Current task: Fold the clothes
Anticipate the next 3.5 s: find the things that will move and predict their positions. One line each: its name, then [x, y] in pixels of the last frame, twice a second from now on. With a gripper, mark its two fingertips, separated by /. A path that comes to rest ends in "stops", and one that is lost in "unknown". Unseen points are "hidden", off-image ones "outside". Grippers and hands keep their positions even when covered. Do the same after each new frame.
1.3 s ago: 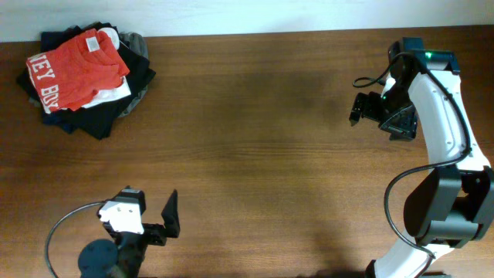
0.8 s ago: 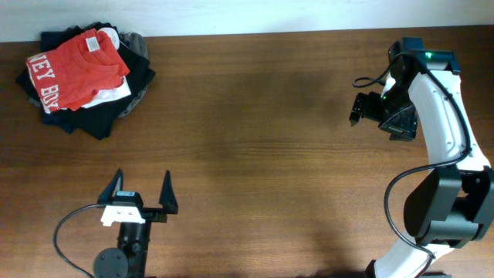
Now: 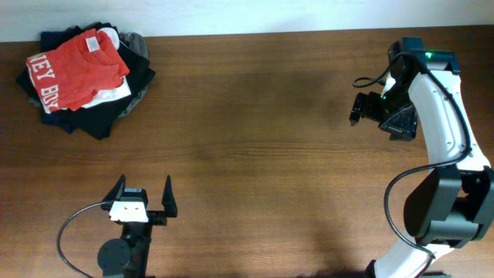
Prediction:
robot's right gripper: [353, 125]/[390, 138] [353, 125]/[390, 138] [360, 116]/[405, 126] [403, 183]/[454, 190] [345, 173]/[384, 165] [346, 165]/[383, 163] [343, 168]/[382, 164] [342, 170]/[382, 166]

